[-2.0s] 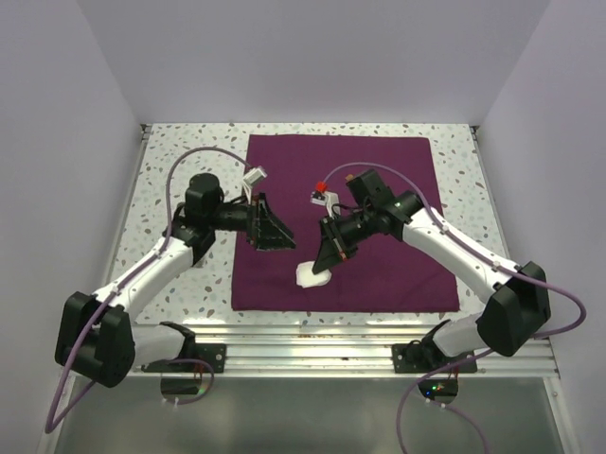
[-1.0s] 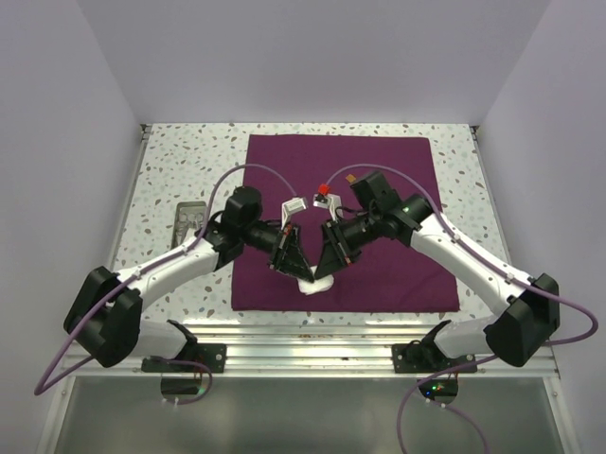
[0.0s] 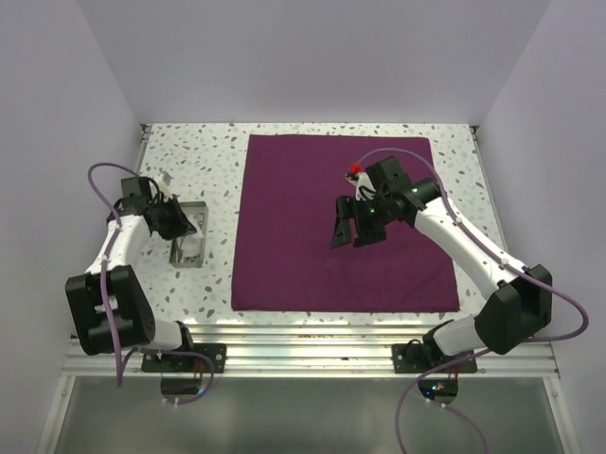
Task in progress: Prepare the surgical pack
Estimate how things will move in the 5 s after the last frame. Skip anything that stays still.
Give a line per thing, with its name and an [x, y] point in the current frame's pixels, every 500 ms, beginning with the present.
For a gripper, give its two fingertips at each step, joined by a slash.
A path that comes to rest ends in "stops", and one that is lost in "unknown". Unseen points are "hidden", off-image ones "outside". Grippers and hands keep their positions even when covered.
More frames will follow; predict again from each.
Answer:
white gauze pad: [192, 233] [194, 230] [195, 238] [193, 243] stops
robot's left gripper: [195, 230]/[195, 230] [199, 221]/[199, 221] [198, 237]/[198, 237] [193, 244]/[193, 244] [183, 243]/[196, 236] [174, 234]/[187, 227] [189, 240]/[204, 233] [185, 243]/[197, 236] [190, 247]/[200, 241] [194, 247]/[197, 245] [187, 240]/[187, 240]
robot's right gripper: [332, 245]/[353, 244] [329, 249]/[348, 248] [328, 251]/[348, 250] [327, 251]/[346, 251] [324, 242]/[344, 243] [348, 198]/[366, 208] [345, 206]/[363, 216] [345, 213]/[363, 223] stops

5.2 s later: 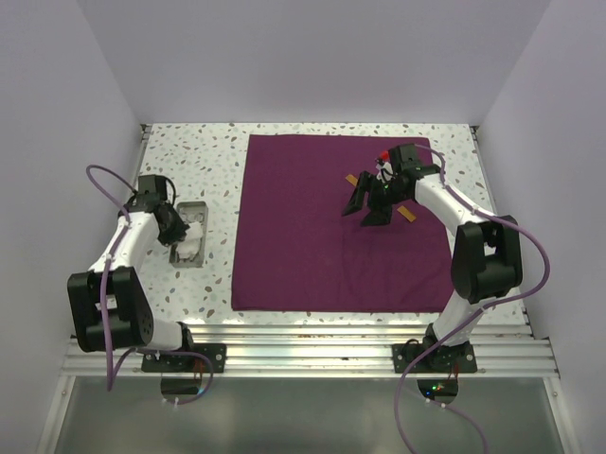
robot's left gripper: [182, 239]/[182, 239] [184, 254]/[184, 254] [185, 259]/[193, 251] [186, 248]/[190, 245] [196, 238]/[196, 238] [193, 240]/[193, 240] [191, 231]/[200, 224] [204, 231]/[212, 225] [207, 230]/[215, 224] [208, 230]/[215, 224] [224, 228]/[234, 221]
robot's right gripper: [343, 214]/[360, 224] [342, 216]/[358, 226] [341, 217]/[358, 226] [341, 216]/[357, 225] [341, 214]/[358, 224] [362, 193]/[379, 204] [390, 194]/[414, 203] [407, 218]/[426, 226] [404, 209]/[417, 219] [410, 213]/[415, 219] [413, 207]/[413, 207]

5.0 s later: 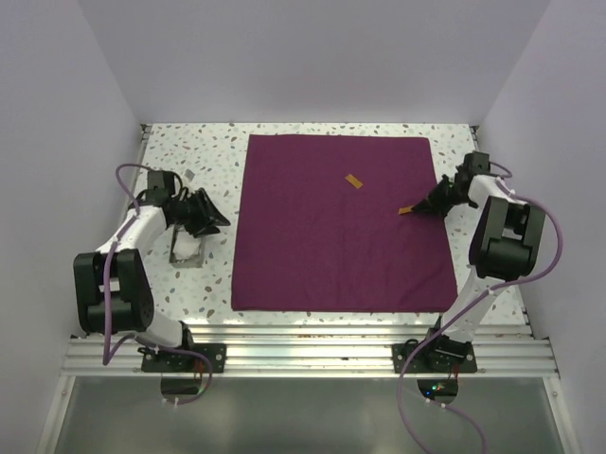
orange bandage strip: [407, 210] [351, 232] [296, 254] [289, 252] [265, 231] [199, 211] [193, 219] stops
robot's left gripper: [220, 229]/[229, 223] [260, 208]/[271, 204] [289, 234]/[293, 238] [295, 251]/[295, 252] [269, 227]/[269, 227] [200, 212]/[200, 212] [189, 218]/[199, 215] [192, 206]/[207, 201] [220, 212]/[233, 208] stops
robot's right gripper: [413, 209]/[413, 209] [344, 211]/[344, 211] [304, 247]/[304, 247] [300, 247]/[300, 247] [313, 216]/[326, 219] [334, 224]/[350, 228] [332, 222]/[347, 227] [344, 180]/[358, 187] [344, 177]/[357, 182] stops

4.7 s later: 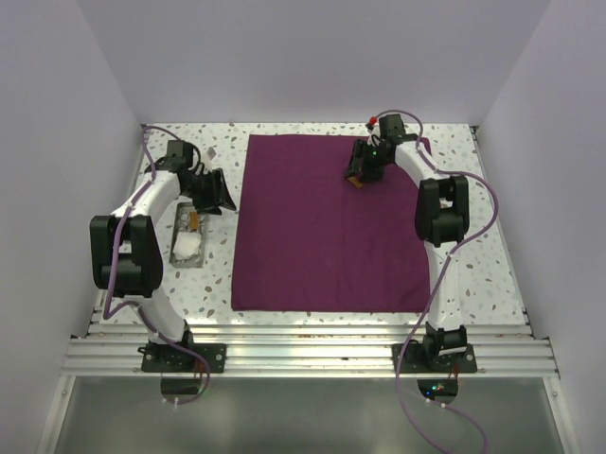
orange bandage strip: [354, 181] [353, 182] [348, 184] [340, 183] [337, 184] [308, 201] [283, 217] [283, 218] [269, 210] [228, 205] [196, 224]
robot's left gripper: [223, 212]/[236, 208] [225, 215]/[238, 211] [235, 213]/[246, 209] [239, 216]/[250, 211] [240, 215]/[252, 211] [257, 207]/[266, 199] [277, 214]/[282, 205] [277, 211]/[281, 201] [281, 211]/[281, 210] [216, 180]/[216, 180] [199, 225]/[199, 225]
robot's right gripper: [346, 177]/[360, 181] [348, 179]/[362, 182] [340, 184]/[350, 187] [337, 184]/[342, 188] [338, 188]/[338, 188] [326, 193]/[326, 193] [289, 219]/[289, 219] [288, 219]/[288, 219] [281, 216]/[281, 216] [293, 222]/[301, 224] [306, 244]/[315, 245]

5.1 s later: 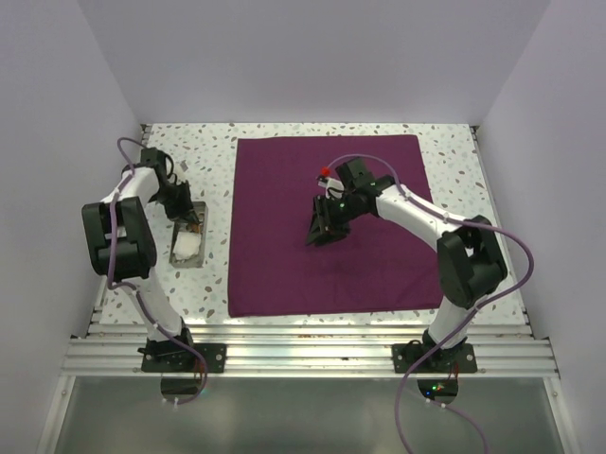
white gauze pad: [187, 246] [187, 246] [187, 246] [192, 244] [199, 239] [252, 237] [290, 239] [309, 241] [304, 241] [285, 231] [269, 217]
orange bandage strip: [193, 220] [194, 221] [194, 221] [197, 219] [202, 214] [262, 212] [305, 218] [326, 223] [322, 224] [307, 222] [295, 212]
orange bandage strip: [196, 224] [197, 223] [197, 222] [199, 219] [204, 214] [264, 211] [307, 217] [328, 223] [324, 224] [309, 222] [296, 212]
rectangular metal tray: [189, 235] [189, 235] [189, 235] [192, 232] [197, 228] [254, 221] [294, 222] [314, 226] [311, 226] [295, 219] [284, 207]
steel scissor-like instruments: [190, 228] [190, 228] [190, 228] [192, 225] [196, 221] [253, 214] [295, 216] [315, 220] [312, 220] [298, 214] [288, 204]
purple cloth drape: [337, 226] [337, 226] [337, 226] [337, 226] [337, 226] [337, 226] [337, 226] [337, 227] [330, 230] [316, 228] [309, 224]
robot's left gripper: [199, 222]/[199, 222] [184, 221]/[196, 218] [164, 217]/[180, 214] [176, 229]/[178, 228] [180, 228]/[180, 228] [238, 216]/[238, 216] [302, 215]/[302, 215] [284, 212]/[300, 213] [260, 265]/[262, 265] [240, 228]/[242, 228] [214, 208]/[221, 206]
robot's right gripper: [307, 243]/[315, 244] [308, 243]/[316, 245] [307, 244]/[316, 245] [311, 249]/[319, 251] [311, 248]/[319, 249] [337, 232]/[345, 235] [364, 236]/[373, 241] [374, 248]/[382, 252] [359, 278]/[359, 278] [313, 273]/[313, 273] [326, 262]/[332, 262]

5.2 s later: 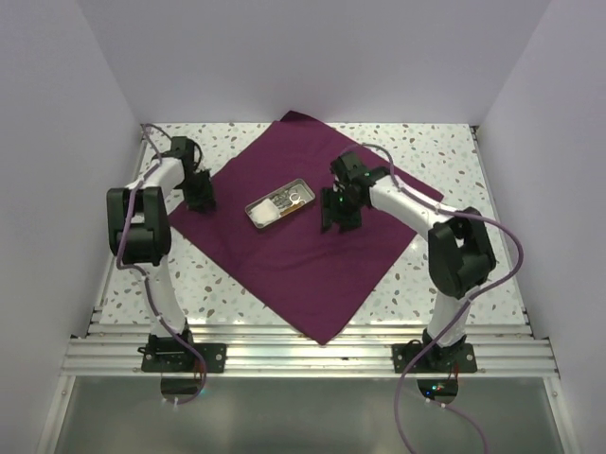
white gauze pad: [264, 213] [264, 213] [264, 213] [265, 196] [289, 217] [290, 219] [284, 213] stops
orange bandage strip: [291, 208] [291, 208] [291, 208] [290, 203] [315, 221] [316, 223] [310, 218] stops
orange bandage strip: [292, 208] [292, 208] [292, 208] [292, 203] [317, 221] [318, 223] [312, 218] stops
rectangular metal tray: [280, 203] [280, 203] [280, 203] [285, 197] [310, 215] [311, 218] [306, 212] stops
steel scissor-like instruments: [285, 201] [285, 201] [285, 201] [292, 194] [315, 211] [316, 214] [311, 208] stops
robot's left gripper: [206, 211]/[216, 208] [207, 228]/[217, 224] [212, 237]/[221, 232] [211, 226]/[221, 222] [207, 218]/[216, 213] [206, 219]/[216, 214] [206, 219]/[216, 214] [205, 219]/[216, 215] [205, 218]/[216, 213] [212, 234]/[225, 228] [250, 289]/[265, 283]
robot's right gripper: [322, 231]/[338, 232] [301, 190]/[319, 188] [305, 194]/[316, 192] [318, 196]/[318, 196] [344, 213]/[345, 213] [345, 218]/[346, 217] [340, 213]/[340, 213] [338, 211]/[338, 211] [338, 210]/[338, 210] [339, 213]/[361, 210] [349, 304]/[371, 308]

